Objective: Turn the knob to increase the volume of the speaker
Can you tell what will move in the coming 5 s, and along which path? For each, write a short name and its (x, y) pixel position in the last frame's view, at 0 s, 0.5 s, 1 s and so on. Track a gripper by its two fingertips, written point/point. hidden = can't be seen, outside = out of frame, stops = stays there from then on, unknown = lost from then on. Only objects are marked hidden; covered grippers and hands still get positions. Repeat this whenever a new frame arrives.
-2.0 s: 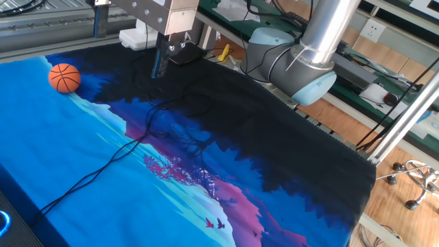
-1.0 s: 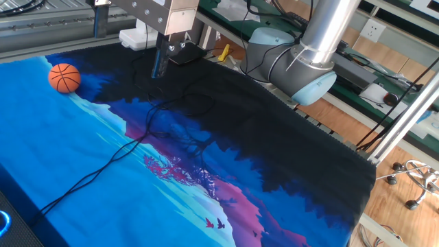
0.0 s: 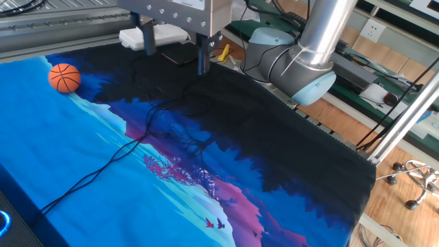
robot gripper: (151, 54)/(202, 75) (136, 56)/(174, 73) (141, 55)/(164, 64) (146, 54)/(153, 55) (117, 58)/(124, 60) (97, 73)/(104, 76) (73, 93)/(80, 95) (45, 117)/(52, 119) (38, 127)/(45, 130) (37, 124)/(44, 127) (36, 130)/(43, 132)

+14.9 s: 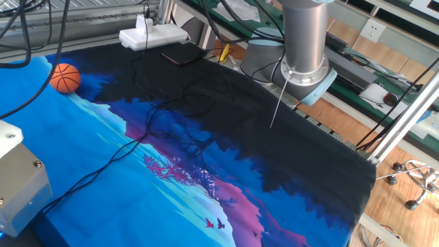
black speaker with blue-lit knob: (11, 226) (11, 226) (11, 226) (11, 226) (9, 228) (8, 230) stops
robot gripper: outside outside outside outside outside outside outside outside (0, 223)/(8, 235) (0, 228)/(9, 234) (0, 232)/(9, 232)

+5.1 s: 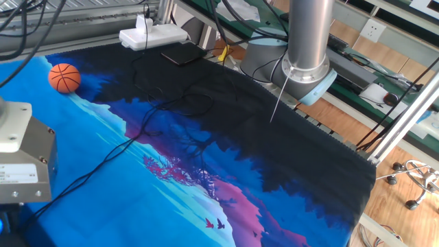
black speaker with blue-lit knob: (8, 232) (8, 232) (8, 232) (8, 232) (8, 232) (8, 232) (8, 232) (7, 234) (5, 237) (2, 242) hidden

